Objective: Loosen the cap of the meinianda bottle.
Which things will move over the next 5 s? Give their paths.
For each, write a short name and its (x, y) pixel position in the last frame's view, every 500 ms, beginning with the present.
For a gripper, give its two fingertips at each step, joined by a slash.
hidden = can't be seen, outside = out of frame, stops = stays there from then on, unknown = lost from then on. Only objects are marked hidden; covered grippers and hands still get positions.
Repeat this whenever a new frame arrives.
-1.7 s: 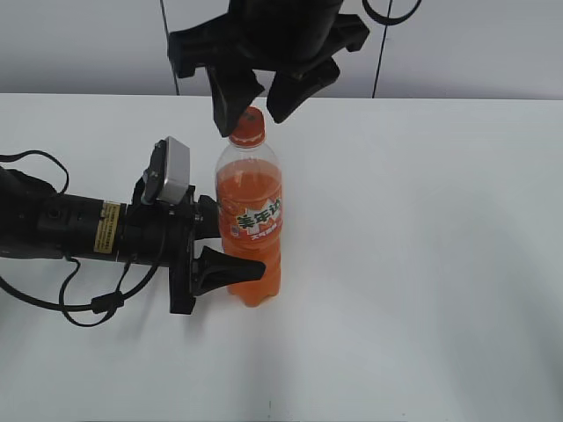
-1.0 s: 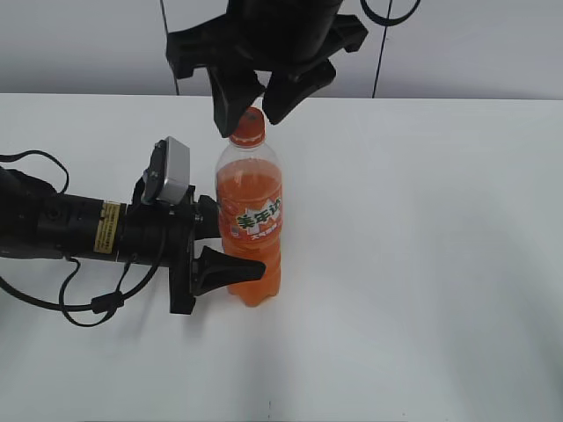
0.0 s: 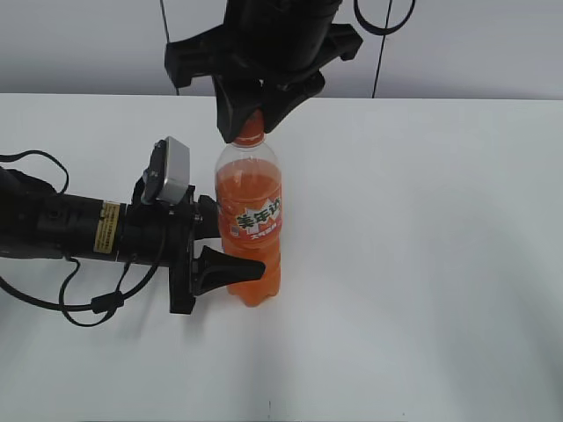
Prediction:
robot's right gripper: (219, 141)/(247, 136) (223, 149)/(234, 130) (247, 149)/(233, 125) (243, 151)/(225, 128) (240, 159)/(218, 123) (231, 126)/(218, 82) (213, 92)/(258, 83) (216, 112)/(262, 106) (214, 134)/(259, 127) (223, 135)/(250, 130) (231, 144)/(238, 123)

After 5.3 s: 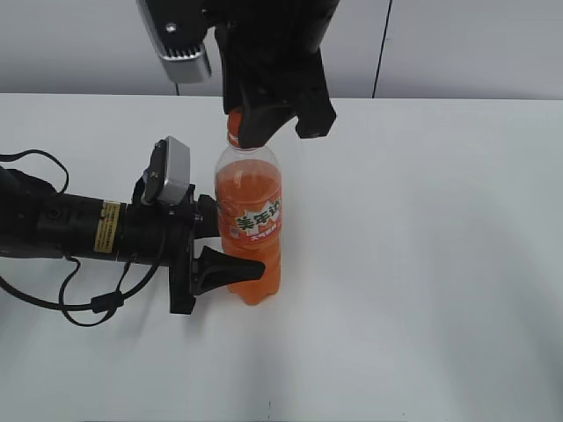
orange bottle cap: (245, 125) (244, 121) (233, 97) (231, 54) (270, 40) (340, 25) (409, 55) (443, 141) (437, 190) (426, 235) (418, 257)
robot's right gripper: (240, 146)/(229, 122) (240, 144)/(224, 121) (232, 129)/(216, 104) (224, 81)/(220, 52) (234, 62)/(259, 51) (300, 39)/(326, 34) (403, 49)/(428, 47) (423, 143)/(447, 141) (417, 231)/(439, 231) (408, 248)/(429, 249) (404, 263)/(424, 263)

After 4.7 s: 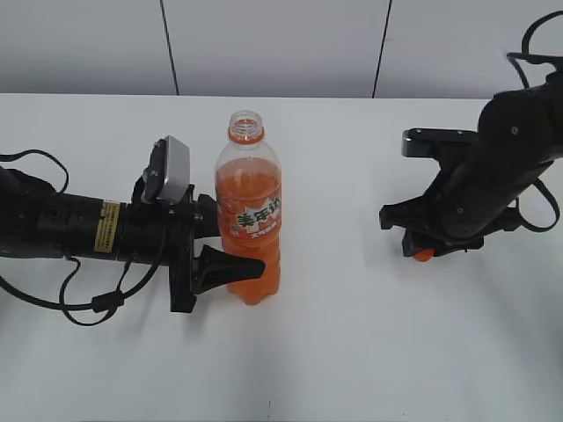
orange bottle cap: (422, 251) (415, 260) (411, 266) stops
robot's left gripper: (257, 236)/(262, 265) (257, 236)/(262, 265) (257, 236)/(262, 265) (243, 237)/(248, 277) (202, 221)/(206, 259) (117, 165)/(139, 196) outside/(44, 154) outside/(27, 120) outside outside outside
robot's right gripper: (405, 254)/(426, 254) (400, 263)/(428, 264) (391, 260)/(434, 262) (391, 260)/(434, 262) (392, 248)/(436, 249) (396, 183)/(441, 183) (422, 111)/(468, 98) (483, 9)/outside outside outside outside

